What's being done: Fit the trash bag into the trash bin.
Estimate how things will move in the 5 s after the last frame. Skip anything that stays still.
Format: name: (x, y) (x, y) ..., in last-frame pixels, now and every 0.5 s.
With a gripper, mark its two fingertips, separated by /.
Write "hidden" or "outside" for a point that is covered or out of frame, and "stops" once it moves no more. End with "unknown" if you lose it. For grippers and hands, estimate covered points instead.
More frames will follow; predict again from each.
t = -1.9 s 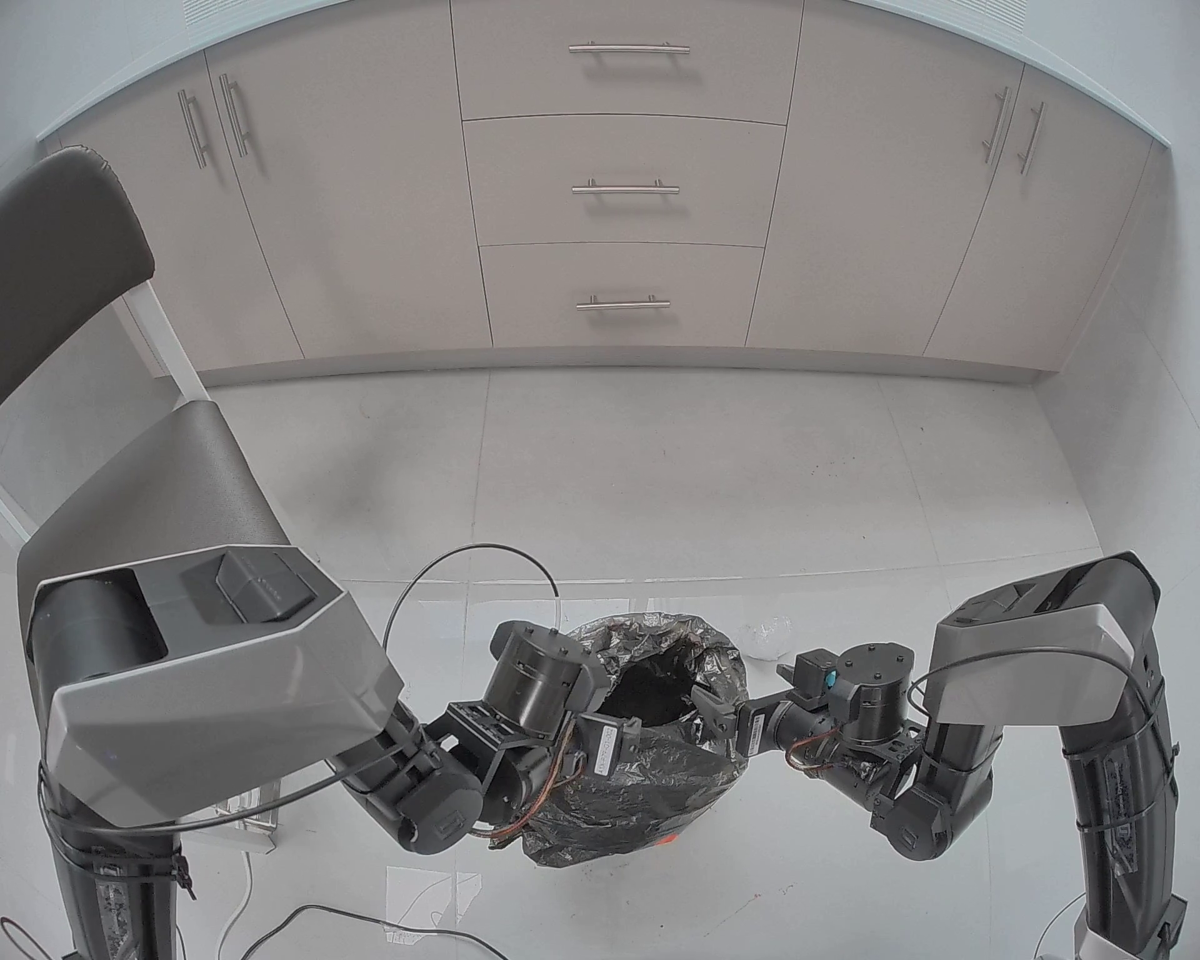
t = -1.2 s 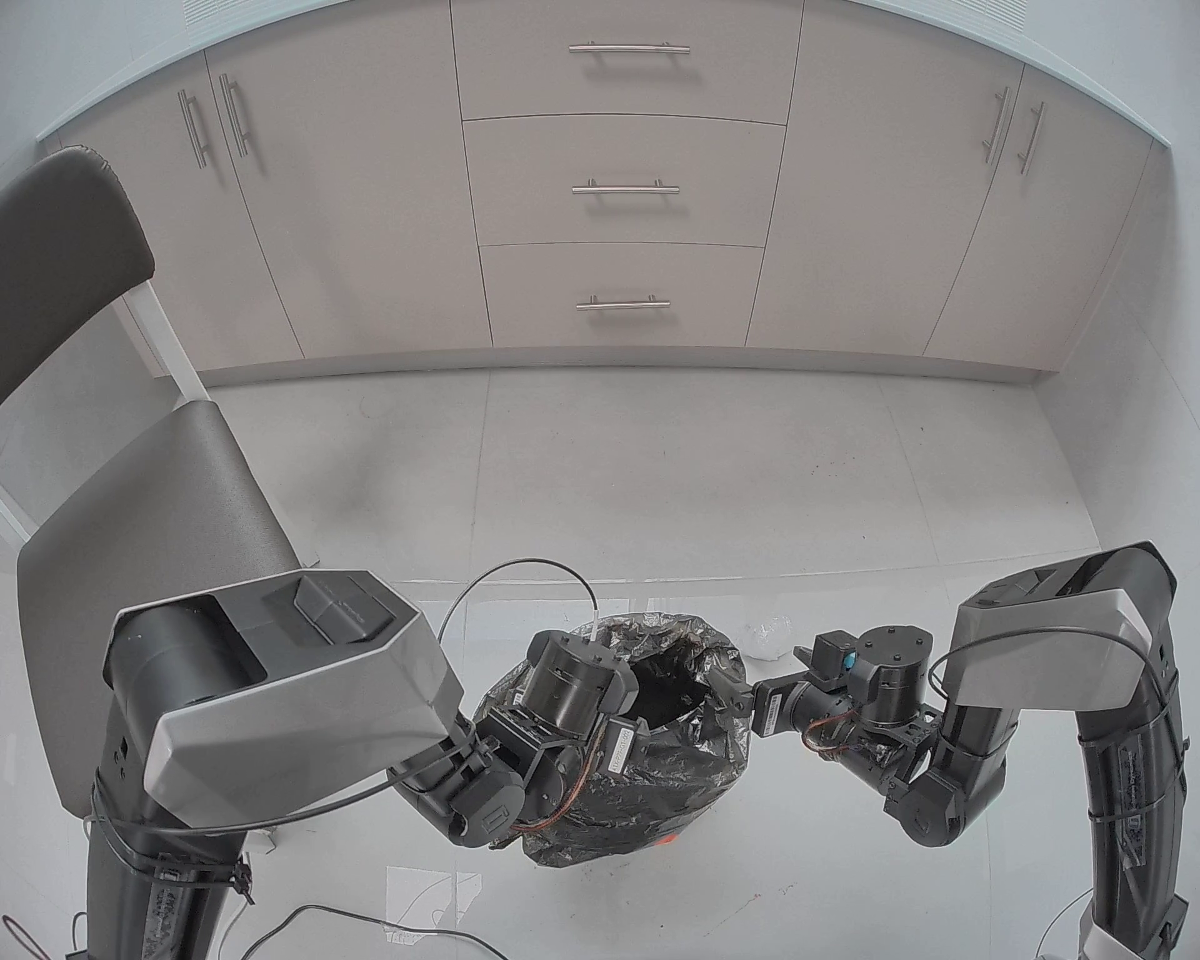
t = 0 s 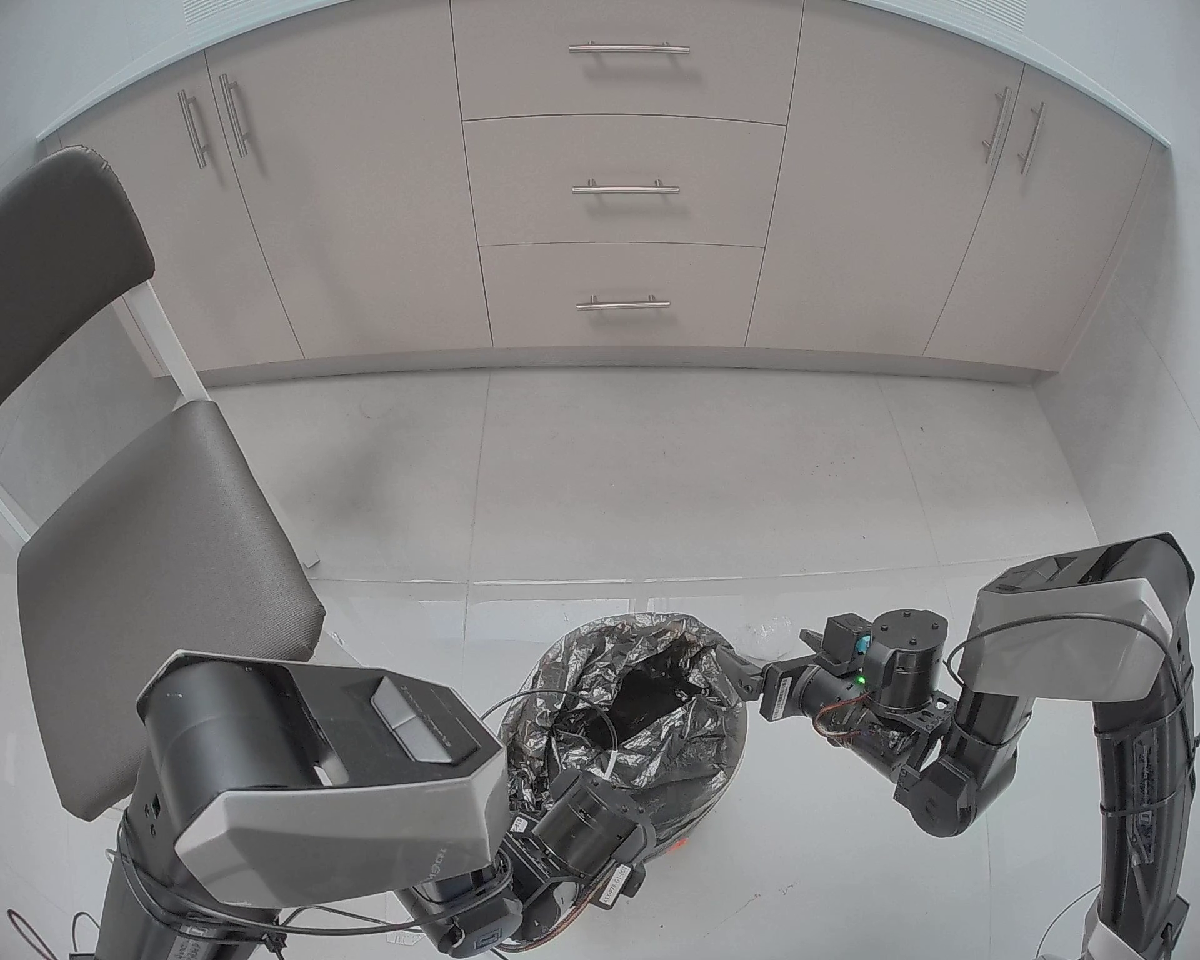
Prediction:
robot's left gripper: (543, 819)/(632, 859) (572, 762)/(673, 800) (549, 714)/(647, 742) (558, 739)/(646, 774) (571, 747)/(652, 791) (597, 749)/(675, 795) (608, 750)/(686, 795) (599, 740)/(687, 779) (584, 733)/(689, 763) (432, 614)/(536, 612) (363, 556)/(456, 541)
robot's right gripper: (725, 647)/(804, 632) (725, 648)/(804, 633) (724, 650)/(803, 635) (723, 655)/(802, 640) (722, 658)/(801, 642) (722, 658)/(801, 642) (722, 658)/(801, 642) (719, 666)/(798, 649) (710, 689)/(788, 670) (696, 717)/(773, 697) (701, 710)/(781, 692)

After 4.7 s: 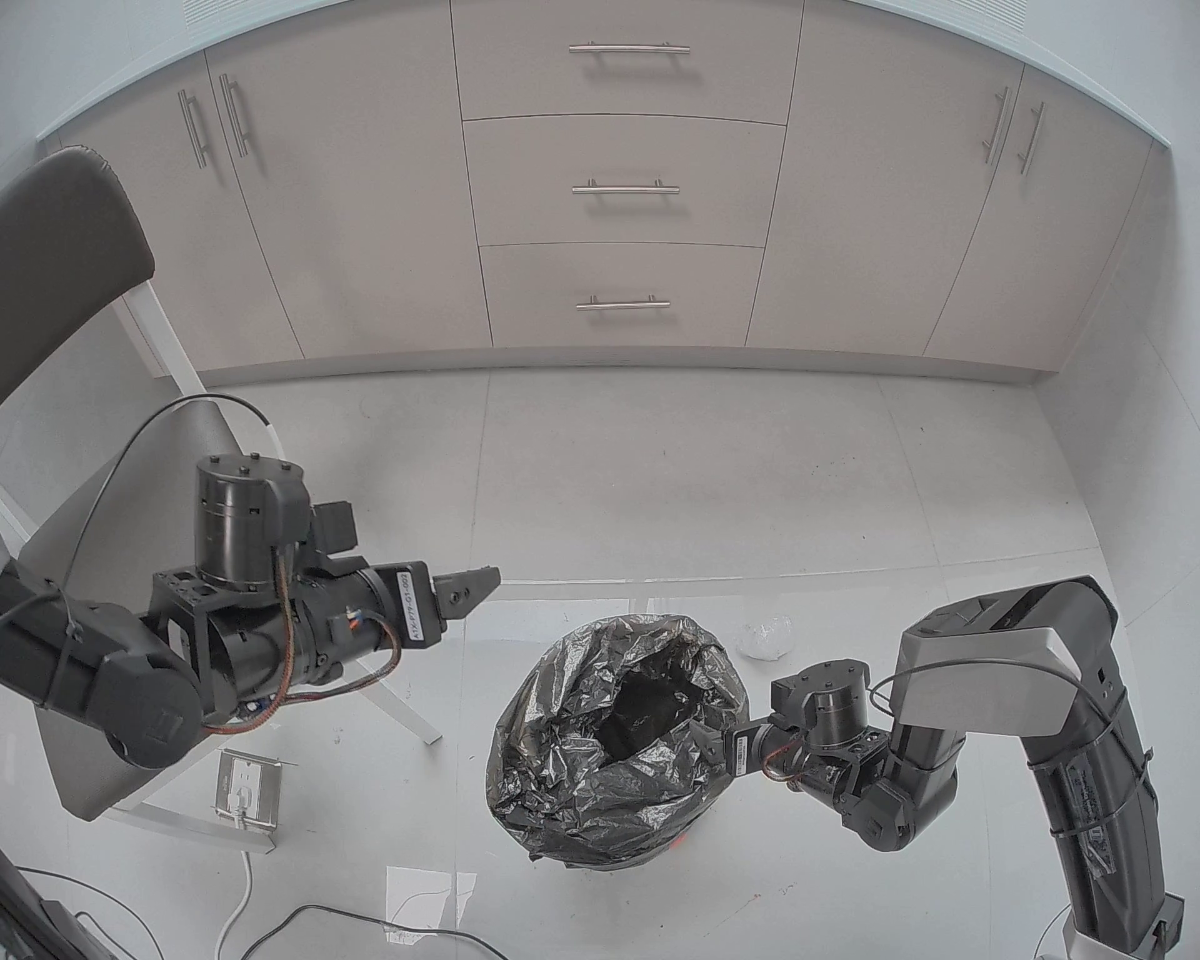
black trash bag: (619, 742) (619, 742) (619, 742) (619, 742) (619, 742) (619, 742) (619, 742) (618, 742) (617, 741) (597, 747) (577, 758)
white crumpled wad: (765, 638) (765, 638) (765, 638) (765, 638) (765, 638) (765, 638) (765, 638) (765, 638) (765, 638) (751, 644) (737, 651)
robot's left gripper: (394, 584)/(493, 576) (361, 549)/(452, 534) (361, 540)/(450, 523) (365, 547)/(454, 530) (373, 569)/(462, 555) (385, 577)/(472, 565) (382, 569)/(462, 558) (380, 568)/(459, 558) (381, 566)/(462, 566) stops
robot's right gripper: (698, 721)/(775, 701) (707, 691)/(790, 673) (794, 585)/(878, 581) (793, 443)/(874, 449) (796, 441)/(871, 440) (790, 582)/(858, 569) (770, 708)/(831, 677) (763, 695)/(825, 664) (780, 650)/(844, 622) (777, 654)/(841, 626) (768, 663)/(831, 634)

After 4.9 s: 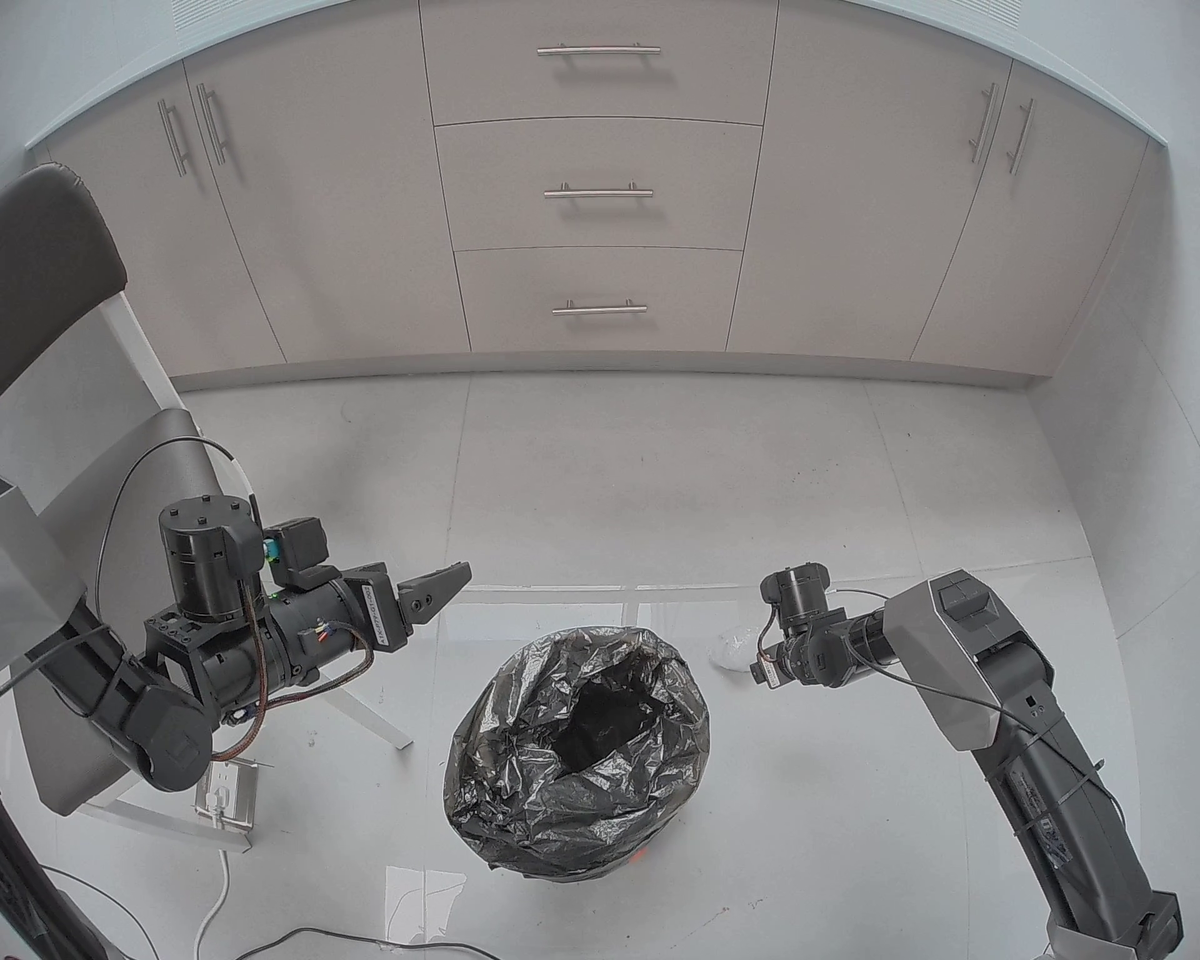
black trash bag: (578, 754) (577, 777) (576, 800) (576, 814) (576, 814) (576, 814) (576, 814) (576, 815) (576, 817) (576, 843) (576, 847)
white crumpled wad: (737, 651) hidden hidden hidden hidden (741, 705) (741, 705) (741, 707) (741, 708) (744, 731) hidden
robot's left gripper: (383, 570)/(465, 571) (383, 555)/(465, 557) (388, 570)/(469, 573) (392, 576)/(473, 580) (401, 582)/(482, 587) (407, 579)/(488, 585) (411, 579)/(492, 586) (416, 585)/(497, 594) stops
robot's right gripper: (768, 662)/(832, 633) (750, 677)/(813, 646) (727, 720)/(789, 685) (712, 730)/(774, 695) (718, 732)/(779, 699) (720, 719)/(782, 687) (730, 714)/(791, 682) (728, 714)/(789, 683) (729, 716)/(790, 684) (729, 716)/(790, 684) (723, 731)/(783, 698)

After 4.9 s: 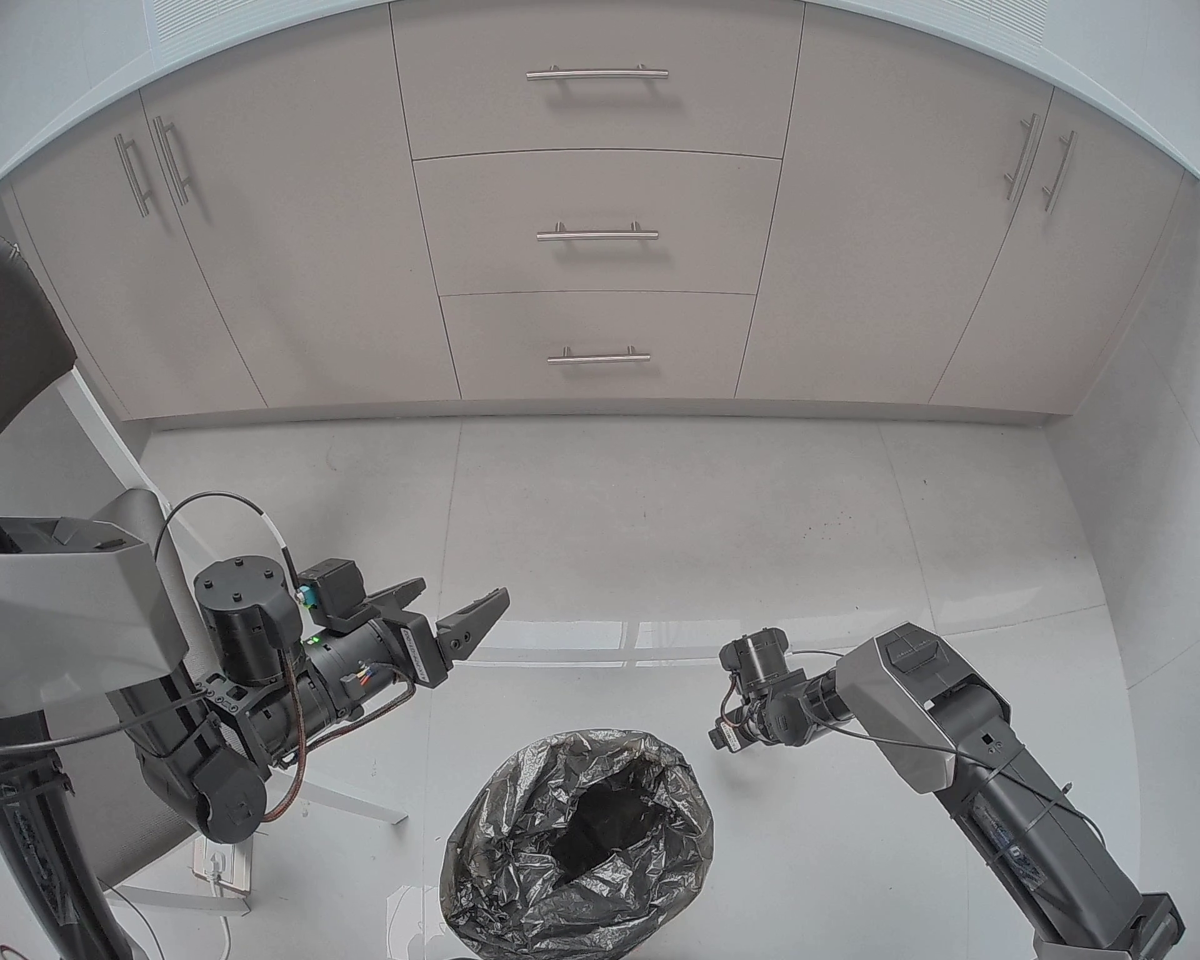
white crumpled wad: hidden hidden hidden hidden hidden (647, 632) (662, 654) (650, 700) (615, 750) (591, 786) (542, 776)
robot's right gripper: (723, 729)/(783, 696) (727, 730)/(778, 702) (750, 717)/(758, 713) (760, 704)/(768, 699) (758, 638)/(767, 633) (665, 583)/(676, 575) (613, 626)/(625, 616) (651, 677)/(665, 668) (589, 727)/(605, 719) (560, 755)/(575, 747) (531, 770)/(603, 733)

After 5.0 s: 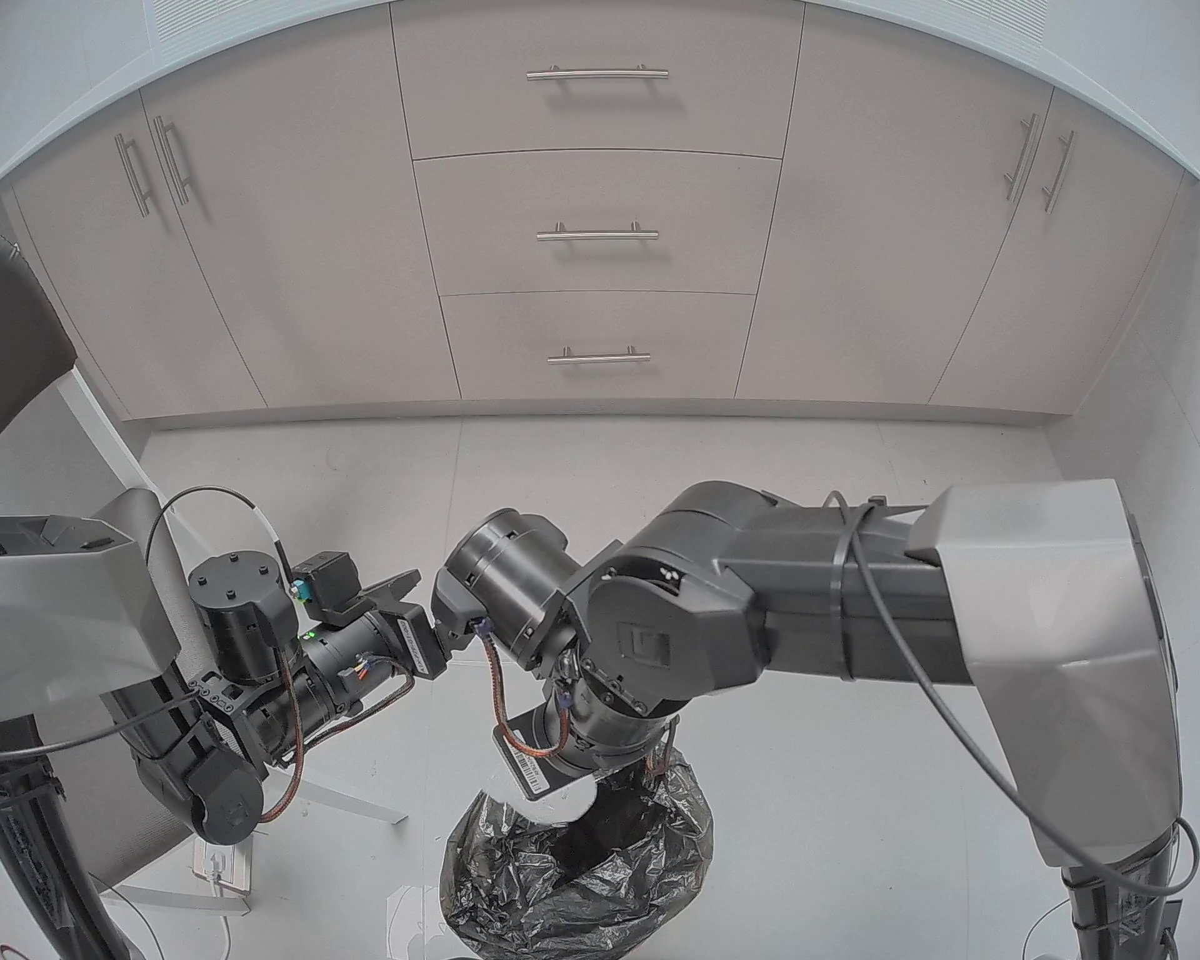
black trash bag: (576, 847) (574, 847) (574, 847) (574, 847) (574, 843) (575, 818) (586, 797) (596, 787) (619, 789) (653, 794) (688, 799)
robot's left gripper: (417, 578)/(499, 584) (417, 579)/(500, 586) (418, 580)/(500, 586) (414, 575)/(497, 581) (409, 563)/(497, 576) (404, 563)/(494, 579) (412, 579)/(501, 596) (413, 588)/(501, 604) (416, 601)/(503, 615) (410, 593)/(499, 609) (387, 604)/(480, 626)
robot's right gripper: (531, 770)/(603, 733) (508, 771)/(619, 717) (514, 767)/(624, 714) (572, 730)/(686, 679) (708, 669)/(828, 626) (719, 660)/(838, 621) (747, 651)/(863, 620) (766, 655)/(878, 633) (778, 656)/(886, 644) (794, 675)/(903, 656) (825, 715)/(939, 681)

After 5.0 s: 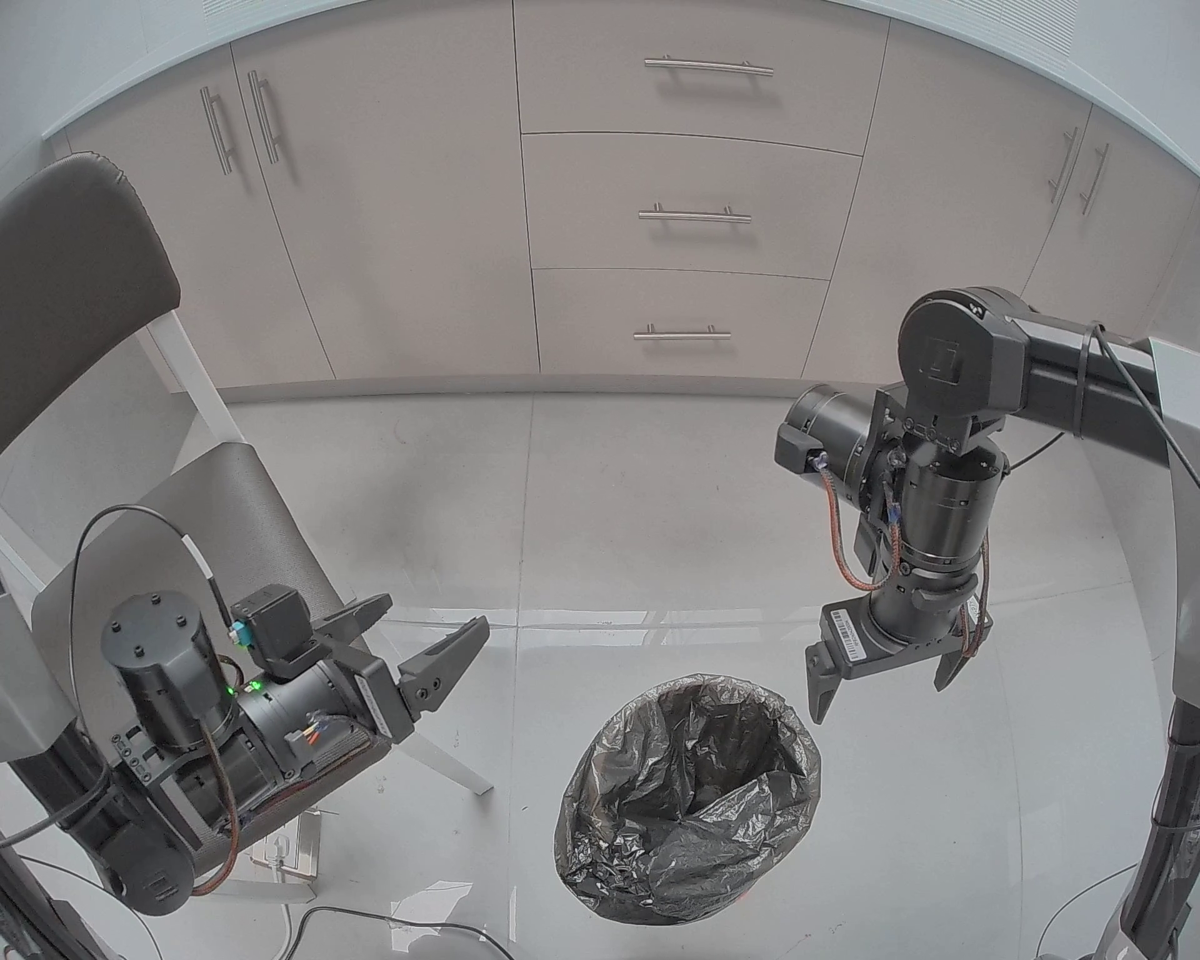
robot's left gripper: (387, 604)/(480, 626) (377, 617)/(469, 642) (198, 558)/(301, 600) (58, 636)/(156, 697) outside/(51, 798) (2, 778)/(90, 817) (29, 791)/(113, 830) (39, 791)/(125, 840) (38, 791)/(125, 839) (34, 790)/(119, 834) (33, 790)/(117, 832)
robot's right gripper: (825, 715)/(939, 681) (786, 753)/(902, 702) (906, 679)/(1025, 608) (1070, 538)/(1167, 467) outside outside outside outside (1146, 809)/outside (1124, 813)/(1190, 764) (1117, 817)/(1182, 770)

